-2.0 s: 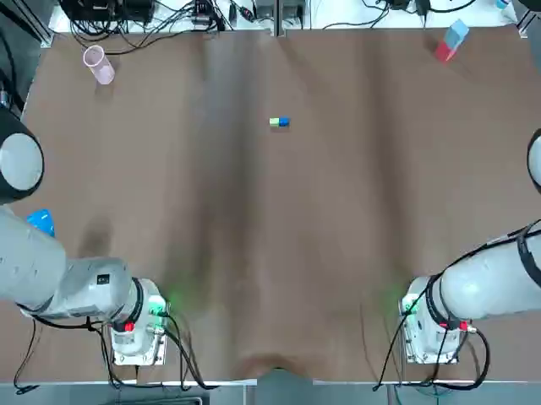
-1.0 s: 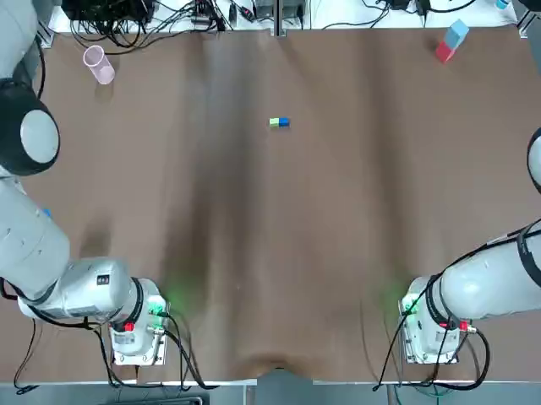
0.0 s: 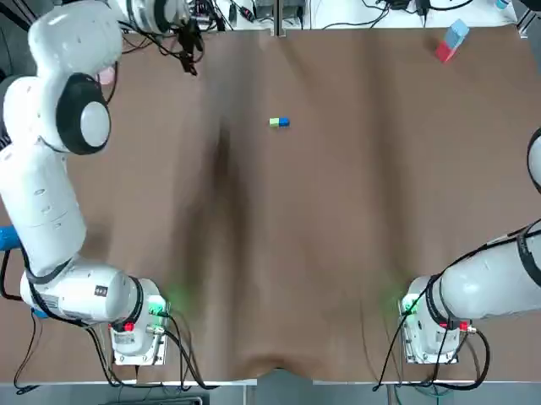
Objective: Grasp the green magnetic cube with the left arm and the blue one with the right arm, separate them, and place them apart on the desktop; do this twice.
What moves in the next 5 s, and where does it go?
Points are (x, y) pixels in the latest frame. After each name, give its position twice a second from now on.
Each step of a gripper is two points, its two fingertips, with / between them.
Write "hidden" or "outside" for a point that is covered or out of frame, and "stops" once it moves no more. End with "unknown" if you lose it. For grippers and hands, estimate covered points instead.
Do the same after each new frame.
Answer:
left gripper: (195, 76)/(192, 68) (229, 96)/(226, 88) (251, 113)/(249, 105) (258, 121)/(257, 112) (265, 129)/(265, 119) (268, 135)/(270, 117) (269, 132)/(270, 117) stops
right gripper: outside outside (408, 23)/(410, 14) (358, 66)/(358, 57) (307, 110)/(307, 100) (291, 129)/(292, 118) (284, 136)/(287, 119) (283, 132)/(285, 117) (283, 127)/(284, 117) stops

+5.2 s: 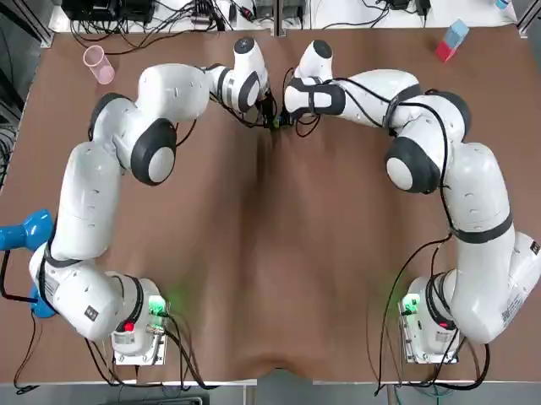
left gripper: (272, 130)/(273, 118) (272, 128)/(272, 118) (271, 127)/(272, 117) (271, 127)/(272, 117) (272, 126)/(272, 117) (272, 126)/(273, 117) (272, 126)/(273, 116) (272, 126)/(273, 116) (270, 123)/(271, 114) (260, 109)/(261, 100) (250, 95)/(251, 86)

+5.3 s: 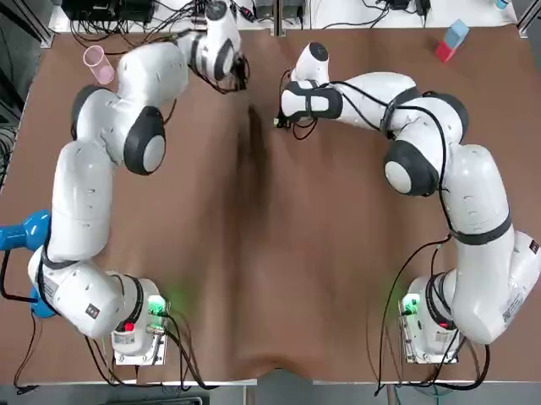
left gripper: (244, 87)/(245, 78) (240, 73)/(241, 63) (240, 61)/(241, 50) (241, 54)/(243, 42) (253, 79)/(254, 69) (258, 104)/(257, 95) (266, 120)/(266, 110) (271, 131)/(271, 120) stops

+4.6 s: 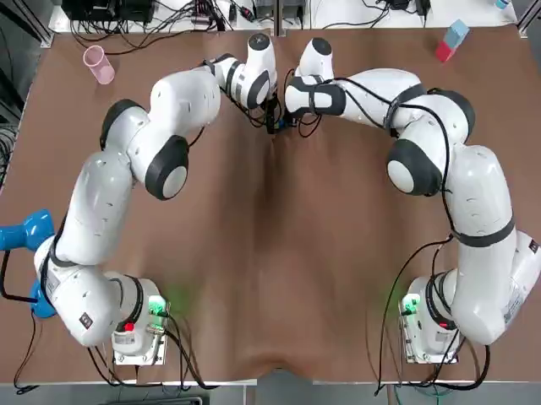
small green magnetic cube: (276, 126) (276, 126) hidden hidden hidden (245, 120) (216, 169) (216, 222) (216, 243) (219, 263) (219, 263)
left gripper: (272, 134)/(274, 121) (274, 133)/(275, 121) (275, 133)/(275, 122) (274, 130)/(274, 120) (272, 127)/(273, 118) (243, 123)/(246, 117) (214, 171)/(219, 167) (211, 222)/(220, 220) (211, 235)/(218, 232) (215, 203)/(217, 196) (237, 136)/(238, 128)
right gripper: (285, 127)/(285, 118) (285, 127)/(285, 118) (285, 127)/(285, 118) (285, 127)/(285, 118) (285, 127)/(285, 118) (285, 127)/(286, 118) (288, 127)/(289, 116) (298, 122)/(300, 111) (305, 113)/(308, 103) stops

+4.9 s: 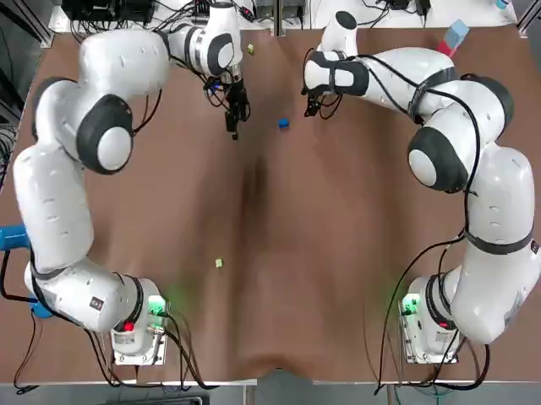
left gripper: (234, 139)/(235, 132) (250, 121)/(250, 113) (262, 118)/(262, 109) (271, 125)/(272, 114) (279, 130)/(281, 119) (280, 129)/(281, 118) (281, 127)/(281, 118) (281, 126)/(281, 117) (281, 126)/(281, 116) (277, 124)/(279, 115) (276, 122)/(278, 113)
right gripper: (305, 116)/(308, 106) (302, 119)/(304, 109) (299, 122)/(302, 112) (297, 124)/(300, 114) (295, 126)/(298, 116) (293, 129)/(296, 118) (290, 132)/(293, 120) (284, 135)/(286, 121) (287, 130)/(288, 117) stops

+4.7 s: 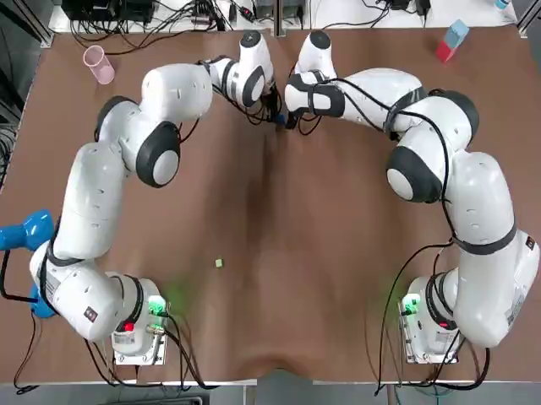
small blue magnetic cube: (277, 119) hidden hidden hidden hidden hidden hidden hidden hidden (300, 121) (304, 124)
small blue magnetic cube: (282, 120) hidden hidden hidden hidden hidden hidden (305, 115) (317, 138) (320, 178) (328, 211)
left gripper: (276, 123)/(277, 114) (277, 121)/(278, 112) (278, 119)/(279, 109) (278, 117)/(279, 108) (278, 117)/(279, 108) (278, 117)/(279, 108) (278, 117)/(279, 108) (276, 115)/(277, 106) (281, 115)/(282, 106) (298, 126)/(301, 116) (298, 130)/(301, 119)
right gripper: (287, 129)/(289, 116) (286, 130)/(288, 117) (285, 132)/(286, 118) (284, 132)/(286, 119) (284, 128)/(285, 115) (283, 123)/(284, 111) (289, 119)/(290, 109) (306, 121)/(305, 111) (319, 143)/(316, 133) (323, 181)/(318, 173) (329, 215)/(325, 207)

